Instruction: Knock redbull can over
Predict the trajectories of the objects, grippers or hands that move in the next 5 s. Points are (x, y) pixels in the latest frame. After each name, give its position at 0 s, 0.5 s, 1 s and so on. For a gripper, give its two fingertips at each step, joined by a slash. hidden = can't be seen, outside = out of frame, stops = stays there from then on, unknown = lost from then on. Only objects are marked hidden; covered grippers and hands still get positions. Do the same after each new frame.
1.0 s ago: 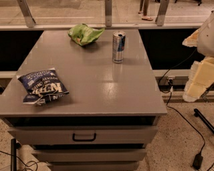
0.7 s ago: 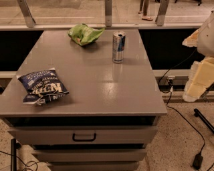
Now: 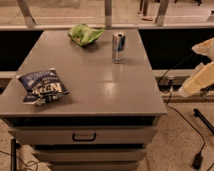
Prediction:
robot gripper: (181, 93)/(193, 48) (174, 87)/(193, 49) (168, 84)/(188, 49) (161, 81)/(182, 50) (150, 76)/(173, 48) (140, 74)/(162, 49) (131, 71)/(152, 48) (123, 68)/(143, 46) (117, 63)/(136, 42) (112, 59)/(130, 40) (108, 55)/(123, 38)

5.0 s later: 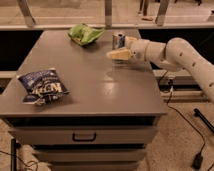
silver and blue Red Bull can: (118, 47) (118, 45) (120, 42) (123, 36) (126, 27) (126, 27) (125, 31) (120, 45) (117, 58) (116, 63) (116, 66)
robot gripper: (108, 55)/(123, 38) (109, 50)/(116, 41) (111, 47)/(118, 38) (115, 42)/(120, 32) (119, 37)/(123, 24) (123, 39)/(123, 24) (124, 44)/(122, 28) (122, 56)/(116, 41) (119, 68)/(112, 54) (119, 73)/(111, 60) (118, 75)/(111, 62)

